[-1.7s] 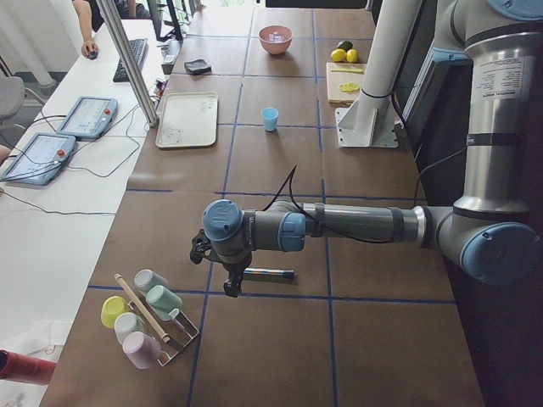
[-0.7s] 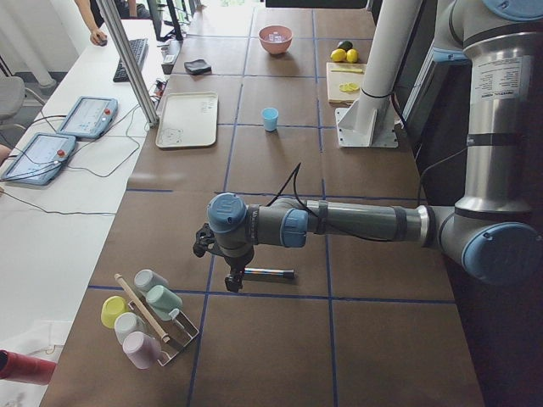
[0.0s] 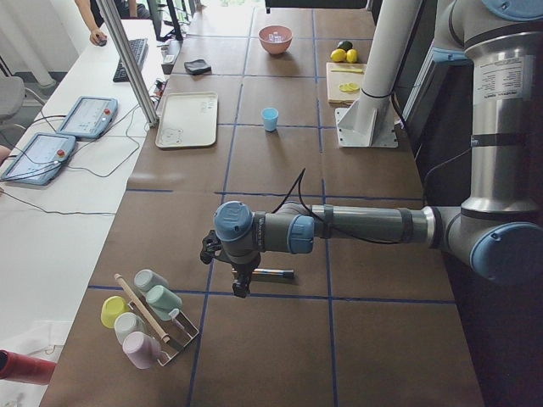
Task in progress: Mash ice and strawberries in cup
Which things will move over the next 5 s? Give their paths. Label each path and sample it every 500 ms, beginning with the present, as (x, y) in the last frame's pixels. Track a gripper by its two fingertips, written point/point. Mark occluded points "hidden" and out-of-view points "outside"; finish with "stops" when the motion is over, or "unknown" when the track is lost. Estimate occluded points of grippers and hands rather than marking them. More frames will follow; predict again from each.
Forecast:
clear ice cube: (277, 38) (277, 38) (277, 38) (277, 38) (277, 38) (277, 37) (278, 36) (278, 58) (279, 79) (280, 100) (278, 105)
robot's right gripper: (269, 15)/(270, 10) (274, 31)/(277, 25) (277, 39)/(282, 33) (279, 42)/(284, 36) (280, 44)/(283, 39) (281, 42)/(282, 40) (279, 33)/(280, 32) (275, 43)/(277, 42) (276, 72)/(278, 71) (281, 102)/(283, 101) (278, 111)/(281, 109)

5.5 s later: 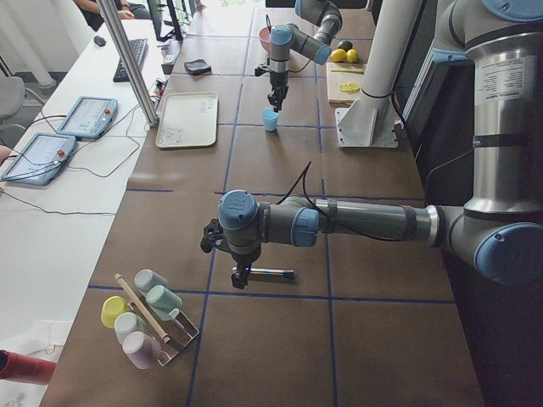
clear ice cube: hidden hidden hidden hidden (277, 36) (277, 36) (277, 36) (277, 36) (277, 35) (277, 35) (277, 47)
robot's left gripper: (245, 283)/(256, 255) (245, 282)/(256, 254) (251, 283)/(261, 254) (252, 284)/(262, 255) (256, 286)/(265, 258) stops
robot's right gripper: (277, 112)/(279, 111) (276, 114)/(279, 111) (274, 109)/(279, 106) (274, 68)/(278, 65) (281, 39)/(282, 35) (280, 37)/(280, 29) (278, 40)/(278, 32) (279, 40)/(279, 32) (279, 40)/(279, 33) (279, 39)/(279, 36) (278, 33)/(278, 31)

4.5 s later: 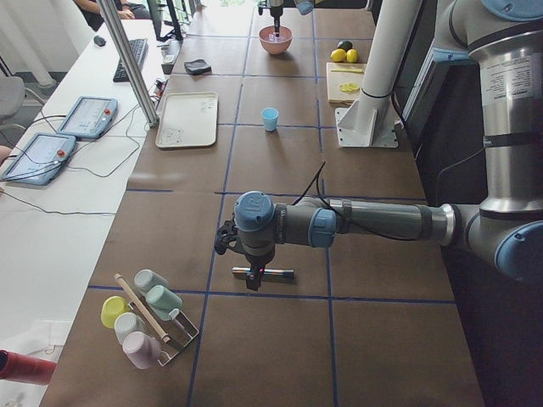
clear ice cube: (277, 35) (277, 47) (277, 59) (277, 71) (273, 94) hidden hidden hidden hidden hidden hidden
robot's right gripper: (279, 39)/(279, 36) (278, 33)/(278, 31) (281, 34)/(282, 33) (277, 69)/(280, 69) (273, 102)/(275, 101) (270, 109)/(273, 107) (269, 110)/(274, 107) (266, 108)/(275, 104) (258, 72)/(269, 69) (264, 40)/(270, 36) (271, 30)/(274, 24)

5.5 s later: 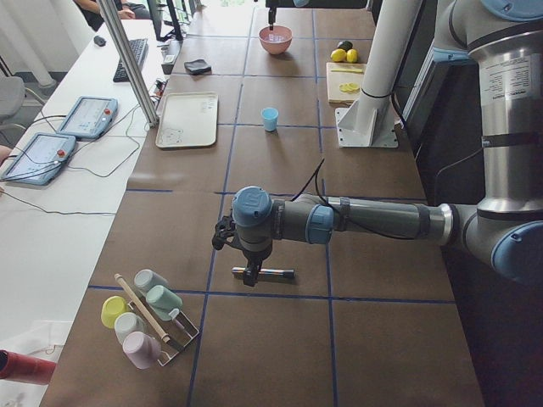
clear ice cube: (271, 37) (271, 37) (271, 37) (271, 37) (273, 41) (276, 46) (279, 54) (282, 90) (277, 102) (273, 106) (271, 109)
robot's right gripper: (272, 32)/(274, 25) (272, 36)/(275, 29) (272, 41)/(274, 33) (272, 42)/(274, 36) (272, 40)/(273, 38) (274, 36)/(275, 34) (280, 56)/(282, 56) (282, 90)/(284, 89) (277, 104)/(279, 103) (272, 109)/(274, 107) (270, 110)/(274, 108)

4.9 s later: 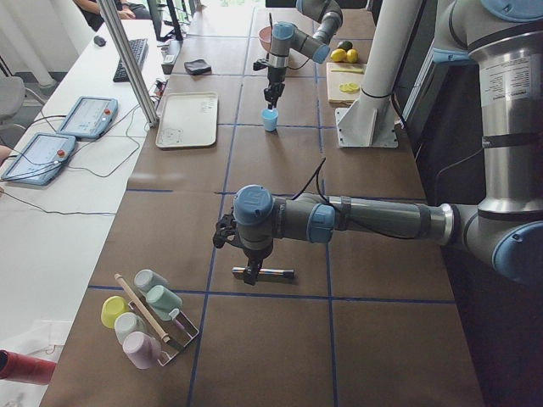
robot's left gripper: (255, 280)/(266, 252) (255, 279)/(266, 251) (250, 270)/(260, 243) (249, 241)/(257, 215) (256, 209)/(262, 187) (263, 204)/(267, 184) (261, 217)/(265, 198) (263, 224)/(267, 206) (265, 227)/(268, 209) (266, 227)/(269, 211) (268, 221)/(270, 215)
robot's right gripper: (271, 109)/(274, 108) (268, 109)/(276, 105) (260, 84)/(271, 80) (257, 47)/(265, 45) (258, 29)/(263, 26) (258, 19)/(262, 14) stops

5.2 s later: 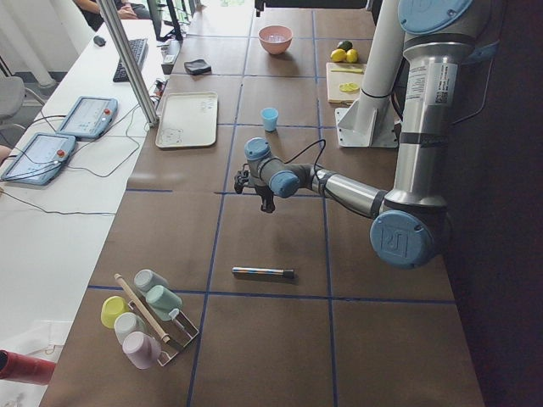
robot's left gripper: (270, 212)/(272, 206) (271, 166)/(271, 159) (273, 119)/(272, 113) (271, 111)/(270, 105) (272, 112)/(271, 106) (273, 115)/(270, 100) (263, 126)/(262, 110) (251, 166)/(254, 148) (238, 215)/(246, 196) (235, 255)/(242, 234) (241, 275)/(245, 252)

